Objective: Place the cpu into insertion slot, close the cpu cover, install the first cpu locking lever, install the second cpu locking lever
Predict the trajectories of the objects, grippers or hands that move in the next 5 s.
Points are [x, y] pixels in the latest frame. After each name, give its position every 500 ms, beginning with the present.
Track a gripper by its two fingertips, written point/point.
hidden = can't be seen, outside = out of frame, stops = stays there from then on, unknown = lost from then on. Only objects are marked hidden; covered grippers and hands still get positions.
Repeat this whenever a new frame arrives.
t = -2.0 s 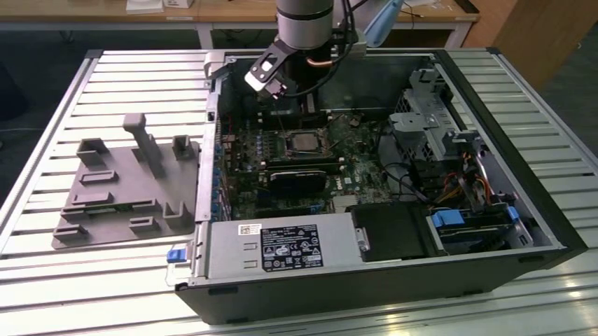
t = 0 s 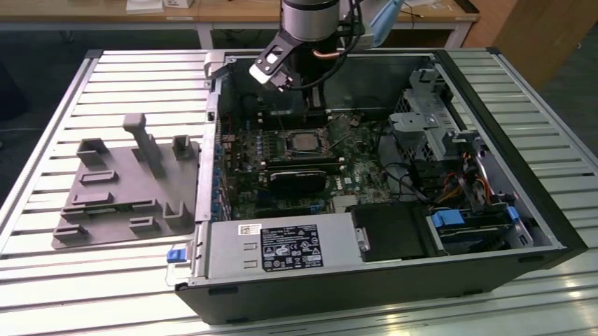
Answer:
gripper: [312, 125]/[312, 125] [317, 125]/[317, 125] [326, 124]/[326, 124] [335, 124]/[335, 124] [344, 124]/[344, 123] [352, 123]/[352, 123] [355, 123]/[355, 123] [355, 124]/[355, 124] stops

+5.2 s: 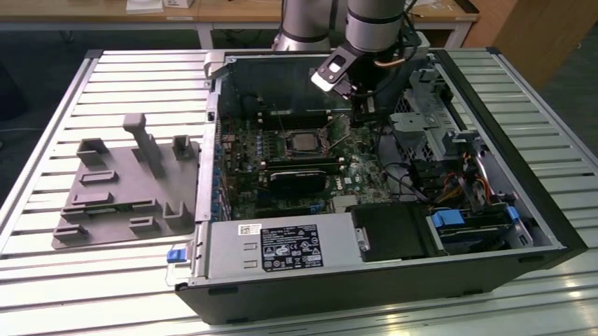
metal cpu locking lever: [338, 142] [338, 142] [337, 141] [335, 140] [334, 139] [332, 137] [331, 136] [329, 134] [325, 134] [319, 137] [317, 138]
gripper: [354, 130]/[354, 129] [354, 130]/[354, 130] [350, 130]/[350, 130] [344, 131]/[344, 131] [343, 131]/[343, 131] [341, 131]/[341, 131] [336, 131]/[336, 131] [333, 131]/[333, 131] stops

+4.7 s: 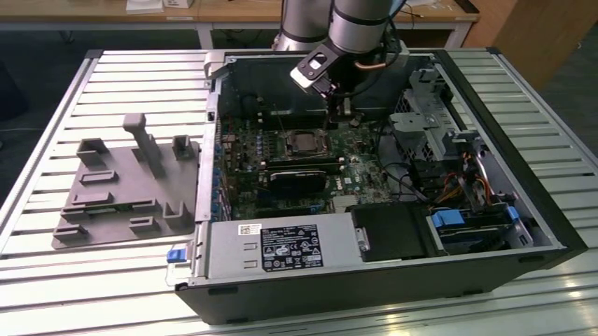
metal cpu locking lever: [317, 138] [317, 138] [317, 138] [317, 138] [313, 145] [310, 153] stops
gripper: [329, 132]/[329, 131] [329, 132]/[329, 132] [326, 133]/[326, 132] [321, 134]/[321, 133] [316, 135]/[315, 135] [311, 136]/[311, 135] [306, 137]/[306, 136] stops

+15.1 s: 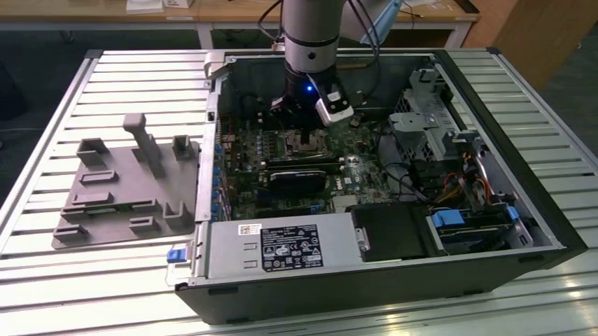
gripper: [305, 143]/[305, 143] [304, 143]/[303, 143] [301, 144]/[301, 144] [299, 144]/[299, 144] [297, 144]/[297, 144] stops

